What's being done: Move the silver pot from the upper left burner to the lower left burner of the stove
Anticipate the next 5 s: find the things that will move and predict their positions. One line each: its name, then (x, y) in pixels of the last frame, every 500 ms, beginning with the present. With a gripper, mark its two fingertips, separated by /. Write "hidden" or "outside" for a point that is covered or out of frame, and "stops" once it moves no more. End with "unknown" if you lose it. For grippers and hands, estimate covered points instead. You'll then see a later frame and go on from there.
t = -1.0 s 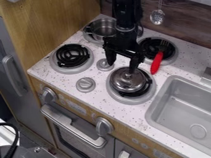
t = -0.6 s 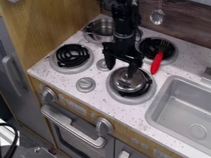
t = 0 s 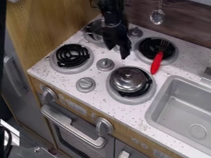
silver pot: (104, 31) (104, 31) (105, 32) (105, 34) (104, 35) (103, 36) (102, 37) (102, 38) (102, 39) (99, 40) (87, 46)
black robot gripper: (110, 49)/(124, 59) (112, 37)/(123, 48) (111, 35)/(121, 46) (111, 40)/(119, 48) (113, 43)/(117, 46) (113, 42)/(116, 44) (113, 39)/(116, 42) (112, 43)/(115, 46) (111, 48)/(114, 50) (108, 52)/(111, 54) (98, 56)/(101, 58)

